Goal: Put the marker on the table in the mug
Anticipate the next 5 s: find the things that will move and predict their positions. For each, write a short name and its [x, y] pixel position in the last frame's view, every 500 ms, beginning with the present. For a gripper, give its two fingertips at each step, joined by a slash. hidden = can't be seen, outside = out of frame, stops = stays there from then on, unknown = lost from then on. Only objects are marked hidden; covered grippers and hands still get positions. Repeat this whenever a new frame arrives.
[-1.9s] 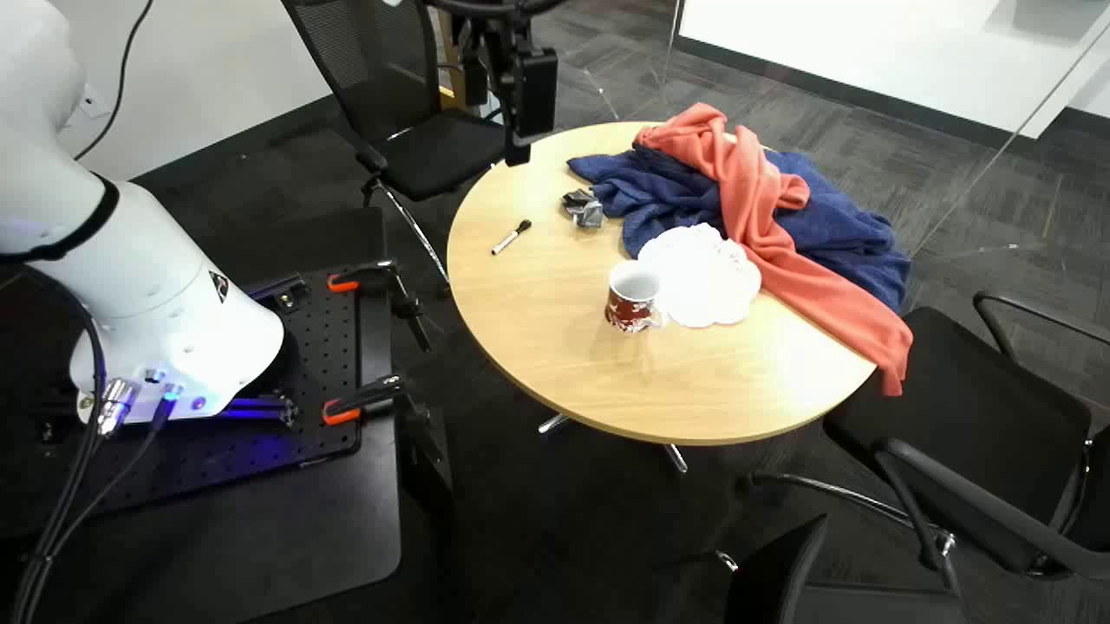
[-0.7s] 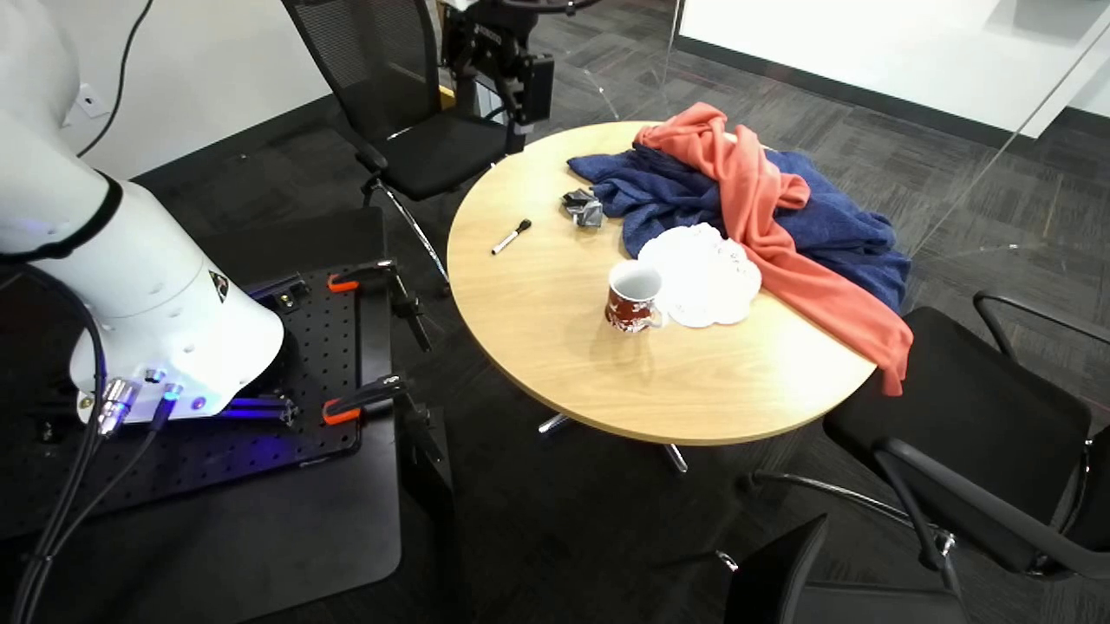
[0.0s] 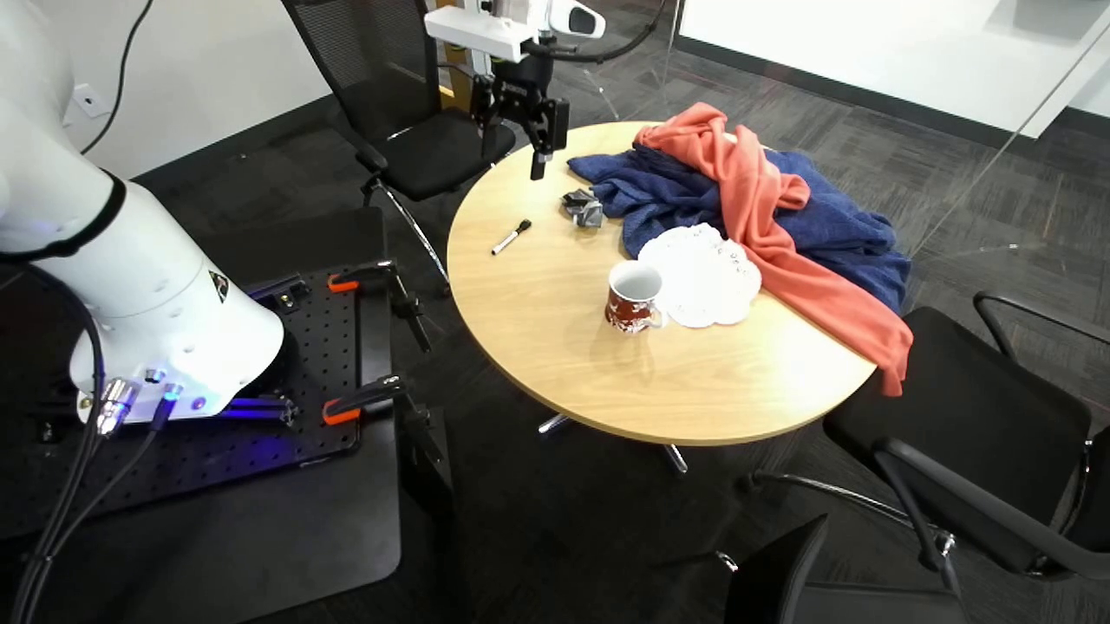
gripper: [536, 178]/[491, 158] [536, 185]/[493, 169] [534, 185]/[491, 170] [529, 190]/[486, 177] [526, 195]/[484, 186] [533, 217]/[495, 207] [538, 227]/[501, 218] [537, 233]/[500, 224] [534, 235]/[498, 227] [527, 237]/[505, 233] [520, 234]/[516, 233]

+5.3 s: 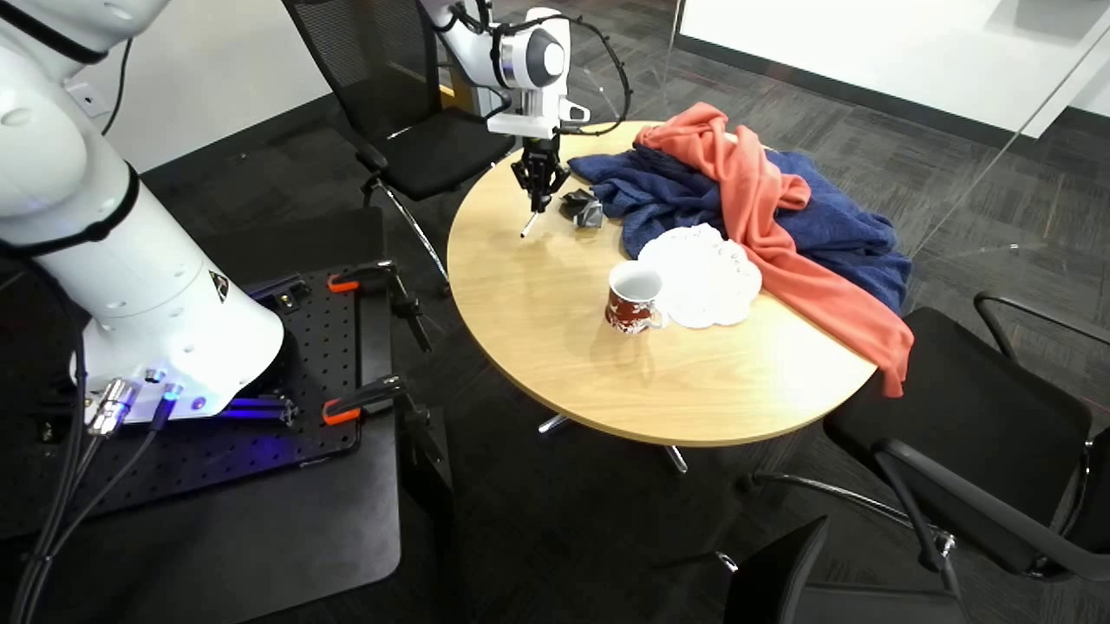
white marker with black cap: [534, 218] [570, 181] [583, 173] [580, 176] [603, 183] [637, 201] [656, 223] [656, 244] [648, 259] [641, 268] [640, 280]
gripper: [541, 213]/[537, 212] [577, 171]/[573, 170] [592, 162]/[588, 161] [584, 161]/[581, 160] [612, 169]/[608, 168] [653, 186]/[650, 184] [666, 211]/[664, 208] [665, 235]/[663, 232] [655, 252]/[654, 249] [644, 264]/[643, 261] [645, 270]/[641, 256]

